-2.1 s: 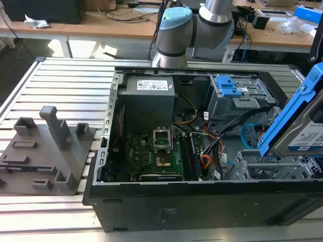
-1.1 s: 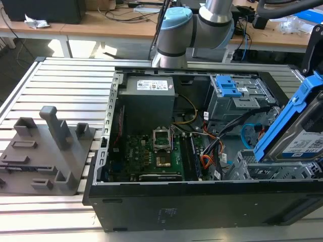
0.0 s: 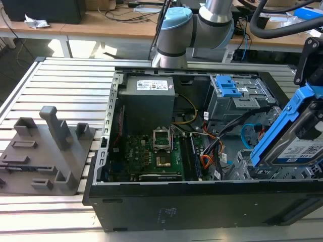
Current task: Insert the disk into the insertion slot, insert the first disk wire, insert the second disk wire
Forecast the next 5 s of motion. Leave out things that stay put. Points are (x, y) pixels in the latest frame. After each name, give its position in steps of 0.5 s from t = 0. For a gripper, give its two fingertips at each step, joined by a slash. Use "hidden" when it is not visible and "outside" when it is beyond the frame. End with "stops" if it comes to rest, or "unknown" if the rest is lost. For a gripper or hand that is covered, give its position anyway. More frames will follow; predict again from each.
hard disk in blue caddy: (308, 129) (307, 131) (305, 133) (303, 135) (302, 134) (300, 133) (299, 132) (297, 131) (296, 132) (296, 132) (299, 130)
gripper: (295, 119)/(305, 133) (294, 121)/(304, 135) (292, 123)/(302, 137) (290, 125)/(300, 139) (289, 127)/(298, 141) (287, 125)/(296, 138) (284, 121)/(293, 134) (283, 121)/(292, 134) (282, 123)/(290, 136) (281, 125)/(289, 138) (285, 121)/(293, 134)

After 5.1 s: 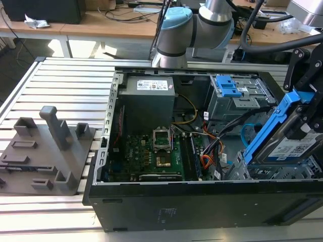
hard disk in blue caddy: (299, 130) (299, 130) (299, 130) (298, 129) (298, 129) (298, 130) (295, 133) (293, 136) (291, 138) (290, 139) (289, 141)
gripper: (286, 120)/(295, 133) (289, 117)/(298, 130) (287, 118)/(295, 131) (285, 119)/(293, 132) (285, 119)/(294, 132) (284, 121)/(292, 133) (280, 125)/(288, 137) (277, 128)/(285, 141) (275, 131)/(282, 143) (274, 133)/(281, 145) (273, 134)/(280, 146)

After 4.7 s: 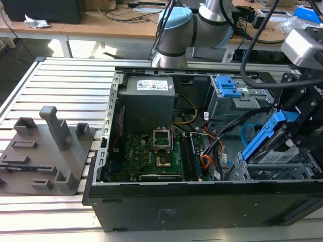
hard disk in blue caddy: (289, 140) (288, 141) (282, 147) (273, 157) (273, 157) (273, 157) (269, 161) (264, 167) (260, 171) stops
gripper: (274, 133)/(281, 145) (273, 135)/(280, 147) (273, 135)/(279, 147) (272, 133)/(280, 149) (272, 134)/(280, 149) (273, 131)/(282, 147) (277, 125)/(287, 141) (280, 129)/(283, 134) (280, 134)/(280, 135) (283, 136)/(283, 137) (288, 137)/(288, 137)

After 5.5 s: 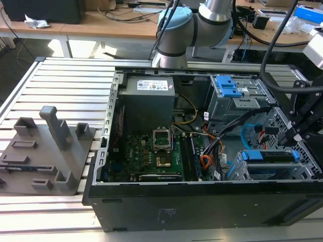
gripper: (288, 139)/(288, 140) (288, 139)/(288, 140) (288, 139)/(288, 140) (288, 139)/(288, 140) (293, 140)/(293, 140) (295, 140)/(295, 140) (291, 133)/(291, 133) (282, 122)/(283, 122) (279, 122)/(279, 123) (276, 121)/(276, 122) (275, 121)/(276, 122)

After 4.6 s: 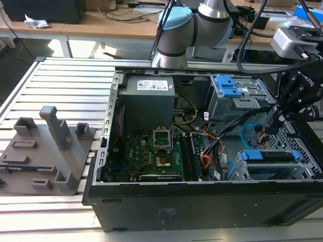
red and orange disk wire with black plug: (266, 135) (266, 135) (266, 135) (266, 135) (266, 135) (266, 135) (265, 136) (265, 136) (266, 137) (267, 140) (269, 143)
gripper: (276, 121)/(276, 122) (275, 119)/(277, 124) (273, 118)/(279, 128) (271, 122)/(276, 132) (271, 124)/(276, 134) (272, 126)/(275, 132) (273, 128)/(275, 131) (273, 128)/(275, 131) (274, 130)/(276, 133) (276, 134)/(278, 137) (279, 137)/(281, 141)

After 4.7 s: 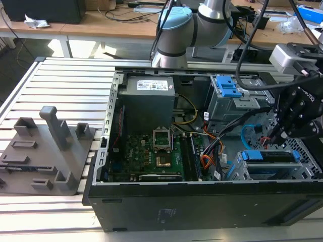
red and orange disk wire with black plug: (268, 142) (270, 144) (271, 146) (271, 146) (271, 147) stops
gripper: (277, 135)/(279, 138) (280, 139)/(282, 142) (280, 141)/(282, 145) (279, 142)/(281, 146) (281, 143)/(283, 147) stops

